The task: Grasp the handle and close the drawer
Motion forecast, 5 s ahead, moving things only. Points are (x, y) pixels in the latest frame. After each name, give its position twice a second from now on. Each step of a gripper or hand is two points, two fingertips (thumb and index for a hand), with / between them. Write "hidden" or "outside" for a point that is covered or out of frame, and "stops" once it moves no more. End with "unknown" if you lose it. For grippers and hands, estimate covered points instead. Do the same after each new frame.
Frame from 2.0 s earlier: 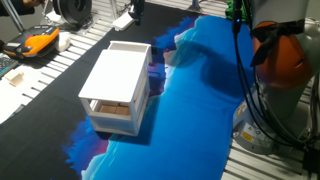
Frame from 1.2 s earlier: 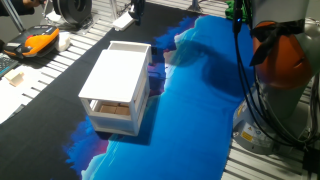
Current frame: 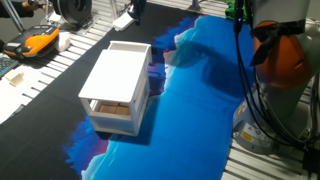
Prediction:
operator's hand: (38, 2)/(45, 6) (37, 1)/(44, 8) (37, 1)/(44, 8) (37, 2)/(44, 8) (37, 2)/(44, 8) (37, 2)/(44, 9) (37, 2)/(44, 8) (36, 2)/(44, 9) (35, 3)/(42, 10) stops
gripper: (137, 24)/(137, 24) (137, 24)/(137, 24) (137, 24)/(137, 24) (138, 24)/(138, 24) (138, 23)/(138, 23) (137, 24)/(137, 24) (137, 25)/(137, 25) (137, 26)/(137, 26) (136, 28)/(136, 28) (135, 29)/(135, 29) (133, 30)/(133, 30)

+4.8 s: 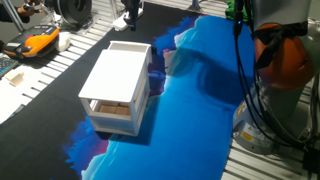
operator's hand: (34, 4)/(41, 11) (33, 6)/(41, 12) (32, 7)/(39, 14) (32, 7)/(39, 14) (33, 7)/(40, 14) (33, 7)/(41, 14) (33, 7)/(41, 13) (39, 3)/(44, 7) (43, 1)/(48, 3) stops
gripper: (133, 29)/(133, 29) (132, 32)/(132, 32) (130, 35)/(130, 35) stops

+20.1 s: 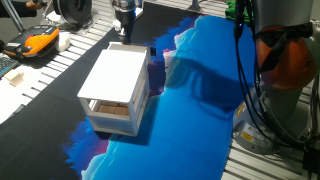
white plastic drawer: (120, 77) (119, 77) (119, 78) (118, 78) (116, 80) (114, 82) (112, 84) (111, 85) (110, 87) stops
white drawer cabinet: (115, 91) (115, 91) (114, 91) (114, 91) (113, 91) (112, 91) (110, 92) (110, 92) stops
gripper: (127, 45)/(127, 44) (126, 45)/(127, 44) (125, 46)/(126, 45) (123, 46)/(124, 45) (122, 47)/(122, 46) (120, 50)/(120, 49) (118, 52)/(119, 51) (117, 53)/(118, 52) (116, 55)/(116, 54) stops

